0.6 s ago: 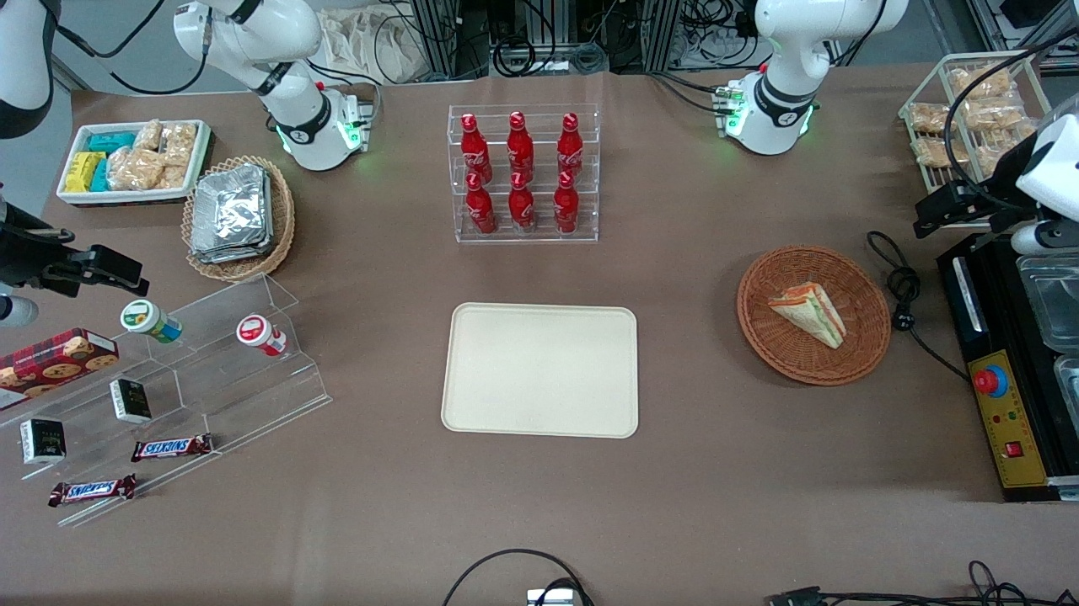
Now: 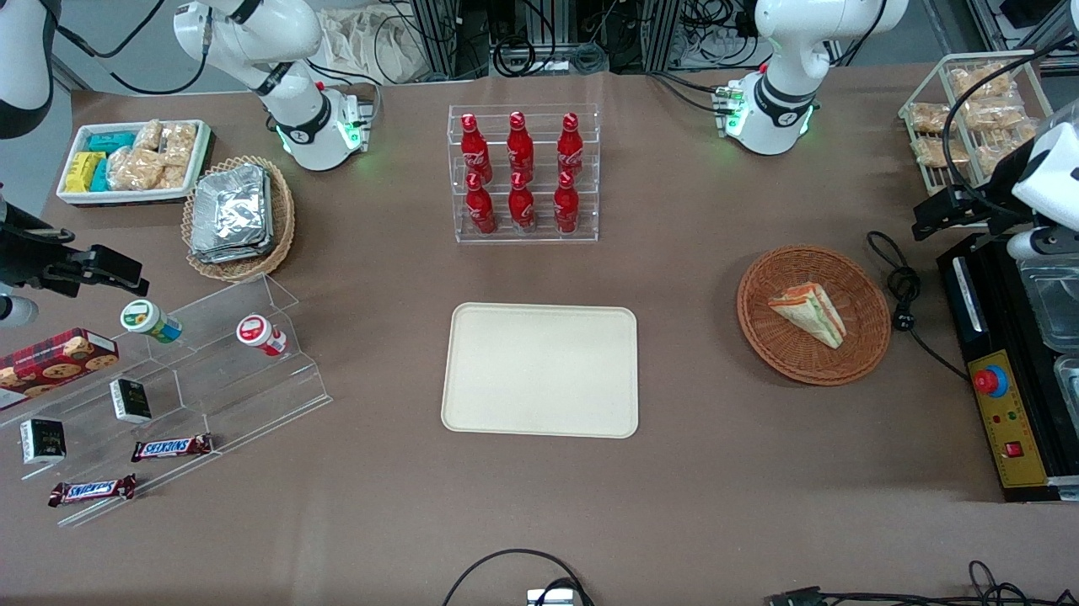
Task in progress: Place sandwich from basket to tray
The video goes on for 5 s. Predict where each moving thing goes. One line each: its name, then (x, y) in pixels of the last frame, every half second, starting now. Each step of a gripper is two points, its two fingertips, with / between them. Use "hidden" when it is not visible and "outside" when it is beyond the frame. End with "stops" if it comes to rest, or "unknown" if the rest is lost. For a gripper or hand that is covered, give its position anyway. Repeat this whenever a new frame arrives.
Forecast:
triangular sandwich: (811, 313) (811, 313) (811, 313) (811, 313) (811, 313) (811, 313) (811, 313) (811, 313) (812, 312) (785, 313) (756, 315)
gripper: (918, 234)/(987, 227) (890, 271)/(946, 253) (852, 296)/(896, 270) (837, 303)/(872, 273) (826, 308)/(855, 276) (811, 320)/(836, 287) (800, 323)/(823, 292) (804, 316)/(813, 303) (808, 305)/(815, 300) (802, 289)/(813, 288) (756, 293)/(767, 295)

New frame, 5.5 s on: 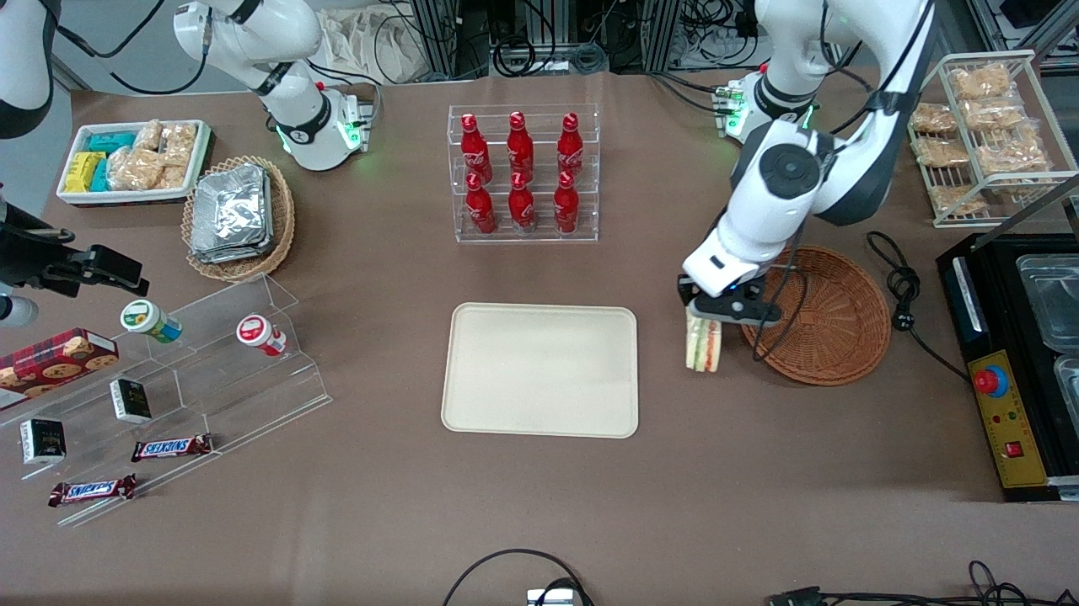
triangular sandwich: (703, 338) (652, 357) (614, 371) (602, 379) (602, 379) (602, 379) (600, 371) stops
gripper: (700, 314)/(711, 316) (648, 333)/(658, 334) (609, 344)/(619, 345) (601, 356)/(610, 357) (603, 357)/(611, 358) (587, 358)/(625, 361) (589, 369)/(635, 366) (682, 391)/(734, 374) (780, 374)/(838, 357) (858, 335)/(924, 327) (927, 248)/(1003, 246)

